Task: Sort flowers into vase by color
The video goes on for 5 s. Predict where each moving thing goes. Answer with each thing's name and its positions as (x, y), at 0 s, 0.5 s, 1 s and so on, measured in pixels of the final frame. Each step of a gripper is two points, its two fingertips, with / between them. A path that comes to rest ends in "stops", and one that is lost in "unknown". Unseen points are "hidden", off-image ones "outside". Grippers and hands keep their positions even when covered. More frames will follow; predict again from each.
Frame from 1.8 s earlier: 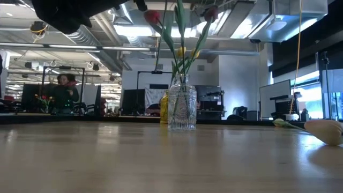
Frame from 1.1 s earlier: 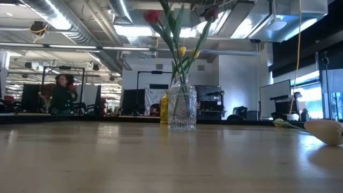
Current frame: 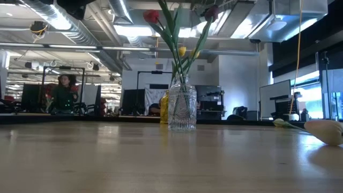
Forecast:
red tulip: hidden (183, 12) (184, 20) (184, 28) (187, 38) (195, 49) (197, 51) stops
peach tulip: (328, 132) (328, 132) (328, 132) (328, 132) (328, 132) (328, 132) (328, 132) (328, 132) (328, 132) (329, 131) (289, 5)
robot's left gripper: outside outside outside outside (87, 8)/outside (85, 14)/(73, 1) (87, 14)/(77, 1) (89, 10)/outside (88, 10)/outside (89, 9)/outside (93, 4)/outside
robot's right gripper: outside outside outside (178, 17)/(179, 18) (181, 8)/(188, 17) (199, 0)/(205, 12) outside outside outside outside (284, 4)/(283, 6)

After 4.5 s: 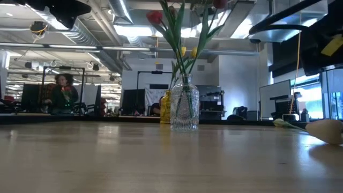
peach tulip: (329, 131) (289, 5) hidden (193, 4) (185, 8) (172, 16) (160, 23) (165, 29) (164, 35) (162, 45) (163, 60)
robot's left gripper: (89, 9)/outside (93, 4)/outside (95, 17)/(86, 8) (97, 17)/(89, 8) (110, 32)/(108, 25) (117, 18)/(115, 10) (114, 27)/(111, 20) (111, 47)/(110, 41) (111, 49)/(110, 43) (115, 47)/(114, 41) (110, 27)/(110, 19)
robot's right gripper: outside (284, 4)/(283, 6) outside outside (159, 8)/(159, 8) (155, 6)/(155, 6) (157, 6)/(157, 6) (160, 22)/(160, 22) (160, 27)/(160, 27) (157, 38)/(158, 38) (160, 51)/(163, 52)

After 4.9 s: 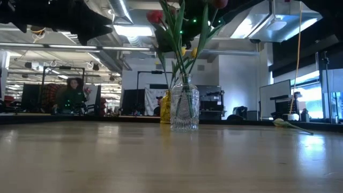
peach tulip: (163, 60) (164, 60) (166, 60) (167, 62) (168, 64) (169, 67) stops
pale yellow tulip: (290, 125) (290, 125) (290, 125) (290, 125) (290, 125) (290, 125) (290, 125) (291, 126) (296, 126) (303, 127) (268, 95)
robot's left gripper: (112, 29)/(111, 22) (108, 21)/(108, 13) (108, 22)/(106, 14) (107, 27)/(107, 20) (107, 24)/(105, 15) (106, 21)/(101, 10) (105, 19)/(99, 7) (107, 26)/(101, 14) (107, 25)/(102, 13) (108, 23)/(102, 11) (112, 21)/(106, 9)
robot's right gripper: (158, 51)/(161, 51) (160, 35)/(169, 36) (162, 35)/(173, 36) (170, 51)/(181, 52) (176, 41)/(186, 45) (227, 44)/(239, 41) (261, 98)/(275, 94) (274, 122)/(285, 122) (289, 126)/(297, 125) (296, 128)/(303, 126) (268, 105)/(269, 105)

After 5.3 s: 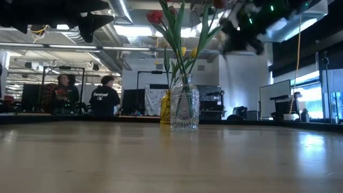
pale yellow tulip: (225, 51) (192, 13) (183, 21) (182, 34) (180, 48) (179, 58) (178, 64) (177, 68) (178, 67) (179, 64) (180, 61)
robot's left gripper: (112, 17)/(107, 6) (114, 22)/(111, 13) (113, 31)/(112, 23) (112, 33)/(112, 25) (112, 38)/(112, 30) (112, 37)/(112, 30) (112, 37)/(112, 29) (112, 34)/(112, 26) (111, 39)/(111, 31) (110, 31)/(107, 20) outside
robot's right gripper: (225, 56)/(225, 56) (193, 10)/(193, 10) (181, 17)/(181, 17) (182, 23)/(182, 23) (176, 37)/(176, 37) (172, 55)/(172, 55) (170, 64)/(173, 66) (171, 62)/(178, 66) (172, 68)/(179, 71) (176, 64)/(184, 68) (169, 50)/(174, 54)

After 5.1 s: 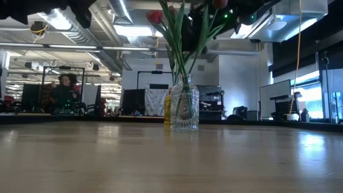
pale yellow tulip: (181, 60) (180, 61) (179, 62) (179, 61) (179, 60) (180, 58) (180, 63) (181, 67) stops
robot's left gripper: outside outside outside outside (95, 2)/outside (93, 23)/(93, 23) (85, 23)/(84, 23) (82, 14)/(82, 14) (80, 12)/(80, 12) (80, 13)/(79, 12) (80, 15)/(80, 15)
robot's right gripper: (170, 46)/(175, 51) (174, 31)/(178, 36) (173, 42)/(177, 45) (176, 59)/(179, 62) (175, 56)/(177, 59) (170, 41)/(172, 45) (194, 37)/(196, 40) (177, 48)/(178, 52) (177, 45)/(175, 50) (177, 52)/(177, 52) (176, 63)/(176, 62)

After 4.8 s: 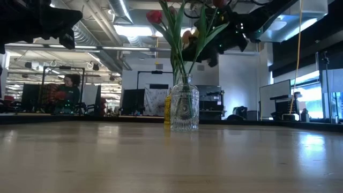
robot's left gripper: (80, 15)/(80, 15) (80, 15)/(80, 15) (82, 23)/(82, 23) (86, 40)/(86, 40) (87, 53)/(87, 53) (83, 47)/(83, 47) stops
robot's right gripper: (176, 58)/(176, 57) (180, 67)/(179, 66) (198, 60)/(197, 60) (217, 54)/(217, 54) (242, 62)/(242, 62) (250, 58)/(250, 58) (258, 69)/(258, 69) (274, 48)/(274, 48) (282, 47)/(281, 48) (294, 47)/(292, 47) (293, 47)/(291, 48)

